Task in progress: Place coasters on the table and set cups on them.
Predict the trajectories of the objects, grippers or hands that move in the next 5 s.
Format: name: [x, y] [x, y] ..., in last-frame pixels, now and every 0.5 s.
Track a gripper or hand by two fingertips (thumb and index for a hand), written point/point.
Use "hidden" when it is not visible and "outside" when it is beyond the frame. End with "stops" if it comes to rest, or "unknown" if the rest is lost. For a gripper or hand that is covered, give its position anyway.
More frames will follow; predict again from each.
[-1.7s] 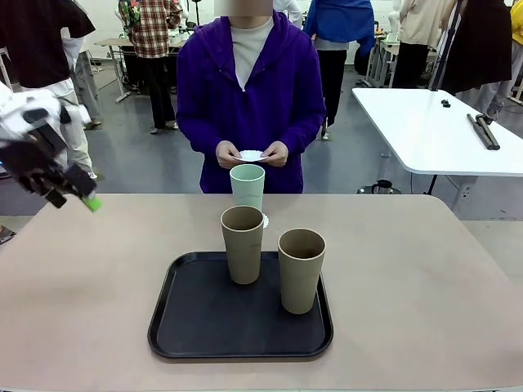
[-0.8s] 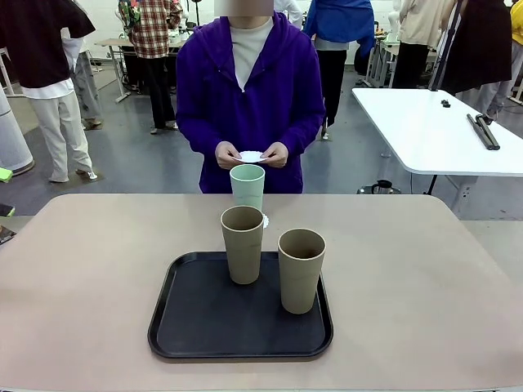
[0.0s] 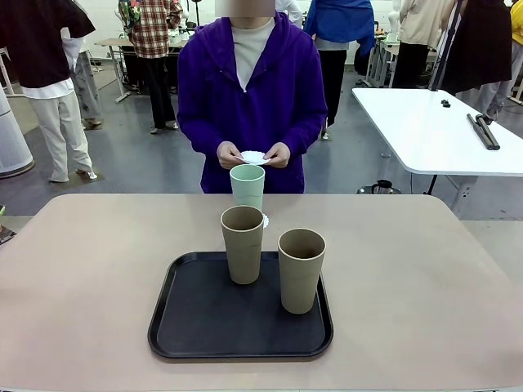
white scalloped coaster: [253, 157] [304, 181] [355, 205] [405, 229] [400, 233] stops
white scalloped coaster: [252, 159] [255, 159] [258, 159] [261, 158] [254, 159] [243, 160] [238, 161] [241, 160] [245, 160] [248, 162] [248, 163]
hand on the left: [243, 158]/[244, 163] [246, 157]/[249, 162] [249, 157]/[253, 162] [253, 156]/[257, 162] [245, 156]/[250, 161] [233, 159]/[239, 164] [228, 159]/[234, 165] [232, 158]/[237, 164] [236, 159]/[239, 164] [240, 161]/[241, 165] [240, 161]/[242, 165]
hand on the right: [264, 158]/[264, 163] [309, 178]/[306, 182] [354, 198]/[348, 200] [399, 219]/[390, 219] [347, 193]/[350, 203] [249, 157]/[248, 163] [247, 160]/[246, 165] [250, 158]/[248, 164] [254, 159]/[252, 164] [258, 161]/[257, 165] [258, 161]/[257, 165]
robot's right gripper: outside outside outside outside outside outside outside outside outside [518, 239]/[517, 217] [450, 205]/[455, 219]

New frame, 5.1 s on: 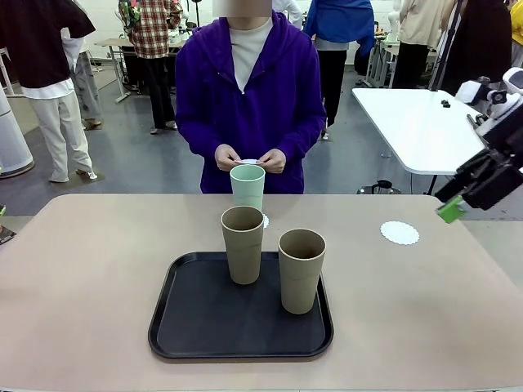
robot's right gripper: [441, 200]/[444, 217] [422, 186]/[419, 209] [413, 181]/[423, 213] [386, 192]/[400, 221] [386, 219]/[397, 244] [388, 223]/[399, 248] [382, 232]/[394, 257] [357, 250]/[370, 278] [331, 250]/[343, 277] [329, 250]/[341, 277] [327, 248]/[336, 273]

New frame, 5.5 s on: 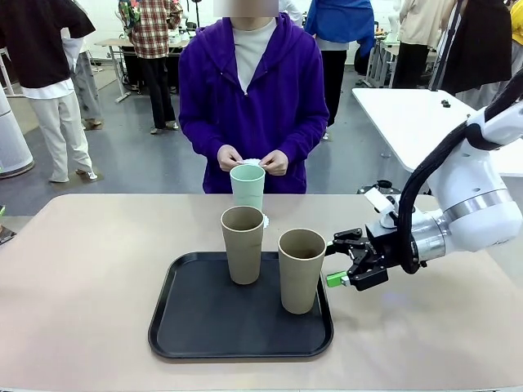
brown cup: [301, 270] [301, 270] [301, 270] [298, 271] [297, 271] [296, 271] [293, 271] [314, 233] [336, 195] [366, 166] [402, 143]
robot's right gripper: [317, 255]/[326, 281] [313, 262]/[325, 288] [304, 270]/[316, 296] [295, 272]/[308, 298] [291, 271]/[304, 296] [285, 270]/[298, 296] [277, 279]/[285, 294] [288, 260]/[298, 282] [320, 192]/[328, 212] [322, 191]/[329, 211] [390, 138]/[390, 152]

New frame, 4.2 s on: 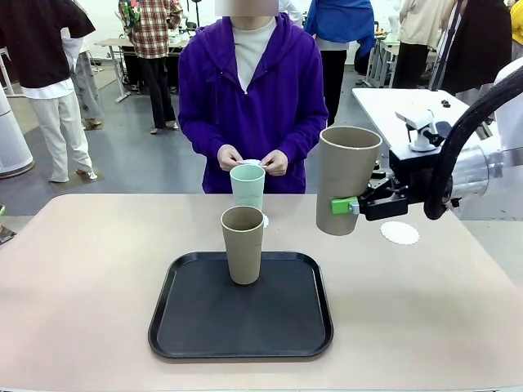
brown cup: [345, 180] [381, 157] [417, 134] [445, 116] [446, 118] [437, 132] [421, 161] [414, 186] [414, 189] [413, 193] [413, 203]
robot's right gripper: [323, 186]/[330, 206] [340, 172]/[345, 190] [410, 129]/[408, 141] [434, 125]/[430, 132] [434, 125]/[430, 132] [419, 139]/[418, 147] [405, 168]/[408, 179] [400, 190]/[405, 203] [400, 194]/[406, 206] [396, 197]/[404, 210] [394, 205]/[405, 220]

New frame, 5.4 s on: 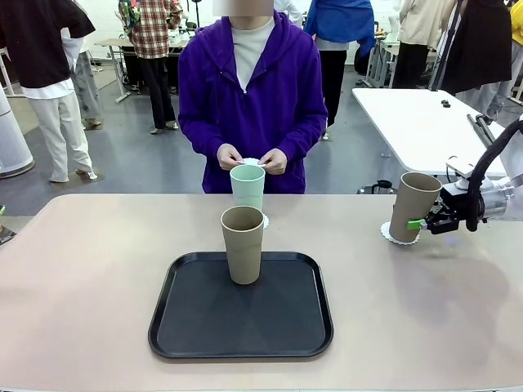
robot's right gripper: [394, 209]/[406, 225] [395, 208]/[405, 223] [393, 205]/[402, 220] [392, 207]/[402, 222] [393, 210]/[404, 226] [394, 208]/[405, 224] [401, 207]/[411, 223] [408, 207]/[419, 223] [423, 203]/[434, 219] [450, 197]/[446, 210] [463, 195]/[449, 208]

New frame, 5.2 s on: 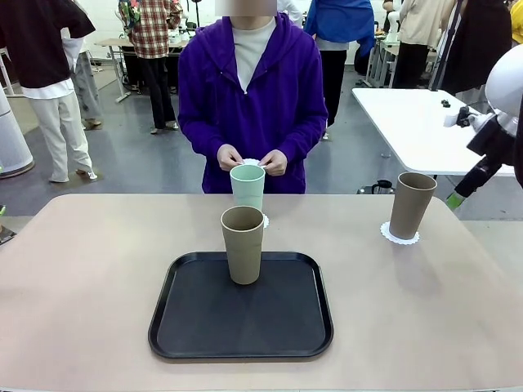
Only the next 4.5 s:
white scalloped coaster: [251, 164] [251, 164] [251, 163] [251, 165] [251, 166] [251, 167] [250, 166] [250, 165] [242, 165] [194, 169]
hand on the left: [243, 162]/[244, 167] [243, 162]/[244, 166] [243, 162]/[244, 166] [242, 162]/[243, 167] [242, 163]/[242, 168] [241, 163]/[242, 168] [241, 163]/[241, 168] [241, 163]/[241, 167] [230, 164]/[233, 168] [181, 166]/[188, 173]
hand on the right: [259, 164]/[261, 167] [259, 164]/[261, 167] [259, 163]/[261, 167] [260, 164]/[263, 168] [260, 165]/[264, 169] [260, 165]/[263, 169] [260, 164]/[263, 169] [259, 164]/[261, 168] [253, 164]/[258, 168] [246, 157]/[244, 165]
robot's right gripper: [469, 188]/[452, 202] [458, 175]/[434, 188] [463, 176]/[440, 189] [462, 176]/[439, 189] [492, 194]/[464, 199] [506, 213]/[487, 204] outside outside outside outside

